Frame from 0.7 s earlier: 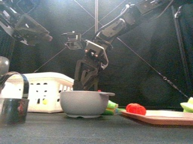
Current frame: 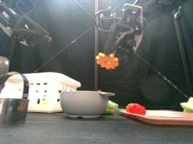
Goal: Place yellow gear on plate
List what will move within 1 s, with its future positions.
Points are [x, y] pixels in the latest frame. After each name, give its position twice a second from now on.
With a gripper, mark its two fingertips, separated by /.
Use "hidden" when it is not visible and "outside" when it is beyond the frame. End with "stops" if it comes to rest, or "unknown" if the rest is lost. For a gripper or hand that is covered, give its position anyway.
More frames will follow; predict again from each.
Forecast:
yellow gear: [107, 61] [141, 78] [148, 98]
right gripper: [107, 56]/[109, 62] [141, 74]/[141, 79] [148, 96]/[148, 98]

